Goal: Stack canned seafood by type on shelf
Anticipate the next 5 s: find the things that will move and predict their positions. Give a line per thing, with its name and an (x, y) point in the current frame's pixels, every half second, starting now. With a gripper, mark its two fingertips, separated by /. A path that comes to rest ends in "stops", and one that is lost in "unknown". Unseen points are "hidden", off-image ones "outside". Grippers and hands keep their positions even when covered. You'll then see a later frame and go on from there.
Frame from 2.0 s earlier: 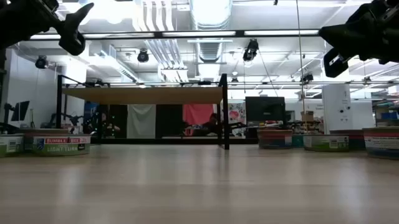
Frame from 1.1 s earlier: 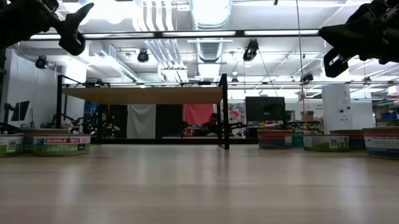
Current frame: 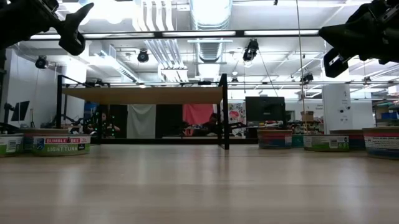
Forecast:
robot's left gripper: (92, 3)/outside (92, 3)/outside (92, 3)/outside (96, 5)/outside (97, 8)/outside (109, 31)/(111, 14) (118, 39)/(123, 26) (126, 51)/(132, 39) (143, 42)/(147, 35) outside outside
robot's right gripper: (317, 44)/(317, 45) (317, 44)/(317, 45) (315, 22)/(315, 23) (295, 16)/(295, 16) (288, 48)/(288, 48) (282, 53)/(282, 53) (272, 59)/(272, 59) (271, 63)/(271, 64) (306, 77)/(306, 77) (323, 109)/(323, 109) (321, 127)/(321, 127)

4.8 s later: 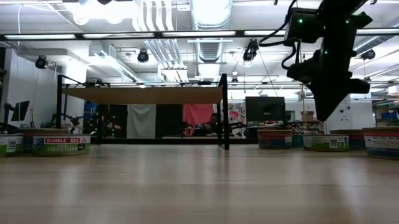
green-label tuna can: (326, 143) (311, 143) (296, 144) (292, 144) (292, 144) (291, 144) (292, 144) (298, 138) (307, 130) stops
robot's left gripper: outside (142, 2)/outside (142, 2)/outside outside outside outside outside outside outside stops
robot's right gripper: (322, 121)/(322, 121) (320, 131)/(320, 131) (282, 124)/(282, 124) (294, 106)/(295, 106) (304, 124)/(304, 124) (316, 134)/(316, 134) (308, 129)/(308, 129) (328, 141)/(328, 141) (329, 142)/(330, 142) (337, 156)/(337, 156) (357, 126)/(357, 126)

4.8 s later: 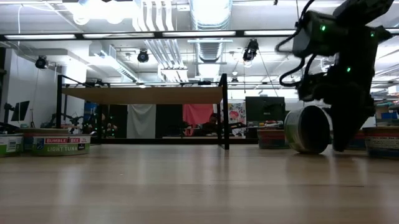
green-label tuna can: (307, 129) (312, 129) (316, 129) (324, 128) (330, 124) (258, 84) (186, 44) (188, 68) (192, 75) (195, 78) (195, 78)
robot's right gripper: (343, 151)/(343, 151) (328, 75)/(328, 75) (316, 87)/(307, 91) (335, 121)/(315, 121) (328, 115)/(319, 117) (232, 23)/(232, 34) (187, 38)/(190, 47) (187, 61)/(192, 68) (190, 67)/(196, 73) (193, 70)/(202, 80) (195, 72)/(203, 79)

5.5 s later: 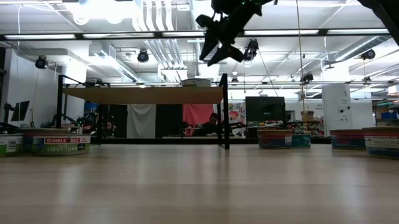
blue and pink seafood can: (395, 143) (395, 143) (395, 143) (395, 143) (395, 143) (395, 143) (395, 143) (395, 143) (395, 143) (395, 143) (343, 144)
robot's right gripper: (201, 59)/(207, 65) (197, 70)/(197, 70) (198, 84)/(198, 84) (201, 88)/(201, 88) (204, 66)/(204, 66) (229, 24)/(229, 24) outside (296, 35)/(296, 35) (383, 78)/(383, 78) outside (346, 133)/(346, 133)

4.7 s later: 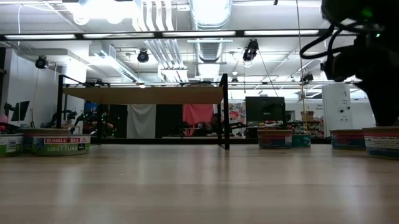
blue and pink seafood can: (395, 143) (309, 144) (289, 144) (282, 144) (256, 145) (239, 145) (238, 145) (239, 145) (243, 145) (244, 143) (246, 135)
robot's left gripper: outside outside outside (175, 22)/(177, 13) (194, 55)/(197, 45) (207, 91)/(210, 81) (218, 106)/(220, 100) (215, 119)/(215, 119) (217, 131)/(217, 131) (216, 133)/(216, 133) (218, 137)/(218, 137)
robot's right gripper: (392, 131)/(392, 131) (287, 104)/(287, 104) (304, 68)/(304, 68) (315, 126)/(315, 126) (275, 137)/(275, 137) (283, 127)/(283, 127) (274, 121)/(274, 121) (274, 122)/(274, 122) (271, 119)/(275, 123) (261, 107)/(283, 129) (255, 101)/(280, 128)

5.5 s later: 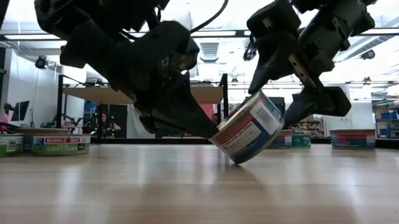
blue and pink seafood can: (247, 127) (246, 126) (245, 126) (248, 126) (257, 114) (246, 54) hidden hidden hidden hidden hidden
robot's left gripper: (210, 145)/(210, 145) (212, 142)/(212, 142) (214, 141)/(214, 141) (216, 137)/(216, 137) (205, 110)/(205, 110) (195, 11)/(195, 11) outside outside outside outside outside
robot's right gripper: (254, 99)/(281, 130) (248, 95)/(279, 128) (239, 96)/(270, 131) (234, 107)/(262, 139) (248, 106)/(264, 124) (240, 34)/(248, 53) outside/(231, 13) outside outside outside outside

